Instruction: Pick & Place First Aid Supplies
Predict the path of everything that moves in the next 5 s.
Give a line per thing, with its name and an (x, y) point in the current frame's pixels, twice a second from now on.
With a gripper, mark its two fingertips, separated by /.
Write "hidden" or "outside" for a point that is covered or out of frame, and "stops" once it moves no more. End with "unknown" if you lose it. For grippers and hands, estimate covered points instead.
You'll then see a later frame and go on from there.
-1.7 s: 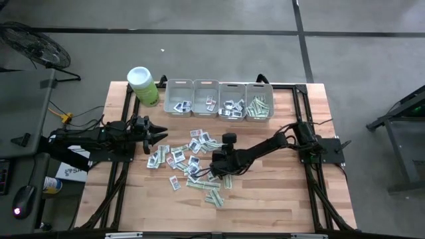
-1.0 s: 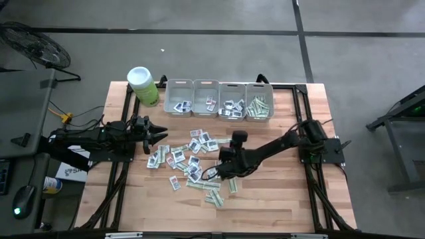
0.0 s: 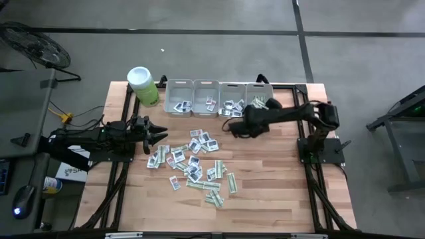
robot's right gripper: (267, 112)/(267, 112) (273, 102)/(273, 102) (269, 103)/(269, 103) (266, 105)/(269, 102) (259, 113)/(263, 108) (236, 148)/(235, 142) (233, 166)/(231, 160) (233, 176)/(231, 170) (231, 179)/(229, 173) (232, 181)/(231, 176) (233, 180)/(233, 178)

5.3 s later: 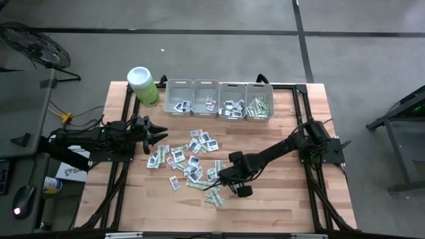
green adhesive bandage strip: (233, 185) hidden hidden hidden (264, 110) (262, 108) hidden hidden hidden (258, 107) (258, 107)
robot's right gripper: (236, 177)/(236, 177) (250, 150)/(250, 150) (257, 121)/(257, 121) (264, 103)/(264, 103) (260, 99)/(260, 99) (259, 99)/(259, 99) (258, 101)/(261, 97) (253, 109)/(256, 103) (241, 122)/(243, 117) (223, 139)/(225, 133) (221, 159)/(221, 153)

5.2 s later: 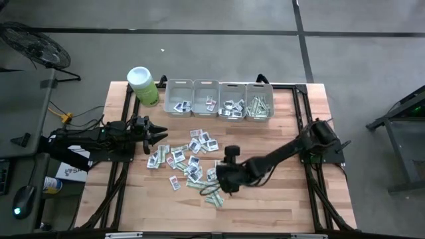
green adhesive bandage strip: (218, 169) (218, 169) (218, 169) (218, 169) (218, 167) (218, 160) (226, 145) (240, 131) (255, 118) (269, 105) (267, 101)
robot's right gripper: (221, 166)/(221, 160) (221, 181)/(220, 174) (219, 178)/(219, 172) (219, 177)/(219, 173) (219, 174)/(219, 174) (218, 165)/(218, 165) (224, 153)/(224, 153) (250, 134)/(250, 134) (259, 123)/(259, 123) (267, 111)/(267, 111) (267, 106)/(267, 106)

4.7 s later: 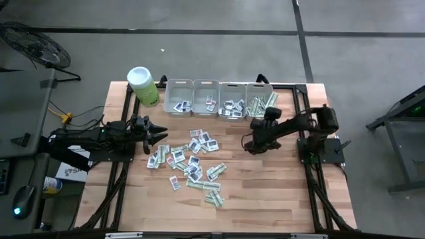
green adhesive bandage strip: (270, 102) (264, 100) hidden hidden hidden (260, 107) stops
robot's right gripper: (269, 107)/(269, 107) (264, 105)/(264, 105) (260, 104)/(260, 104) (260, 106)/(261, 105) (257, 105)/(258, 100) (245, 108)/(245, 104) (220, 142)/(220, 137) (221, 153)/(222, 148) (222, 160)/(224, 156) (223, 166)/(226, 162) (221, 165)/(224, 162)

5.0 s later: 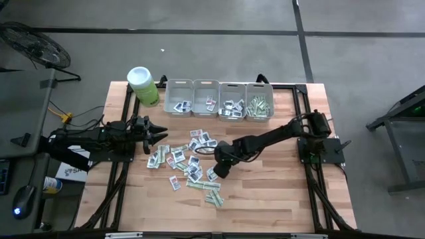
green adhesive bandage strip: (218, 171) (218, 171) (218, 170) (218, 168) (217, 167) hidden hidden hidden hidden hidden (257, 106)
robot's right gripper: (221, 165)/(224, 162) (220, 166)/(222, 163) (220, 167)/(222, 165) (222, 165)/(222, 165) (220, 159)/(220, 159) (224, 142)/(224, 142) (241, 121)/(241, 121) (258, 106)/(258, 106) (267, 96)/(267, 96) (271, 95)/(273, 94) (256, 105)/(262, 101)

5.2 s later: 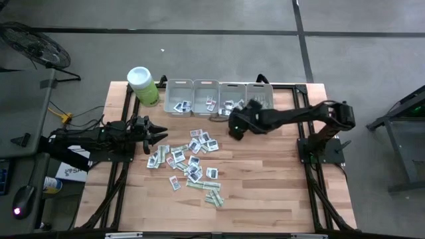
blue and white wipe packet: (212, 145) (212, 145) (212, 145) (212, 145) (212, 145) (211, 144) (211, 144) (211, 142) (214, 139) (220, 130) (224, 123)
robot's right gripper: (238, 117)/(242, 111) (221, 143)/(220, 137) (218, 146)/(218, 141) (215, 151)/(214, 145) (217, 152)/(215, 146) (217, 149)/(216, 144) (216, 148)/(215, 145) (216, 146)/(216, 146) (218, 143)/(218, 143) (225, 132)/(225, 132) (230, 121)/(230, 121)

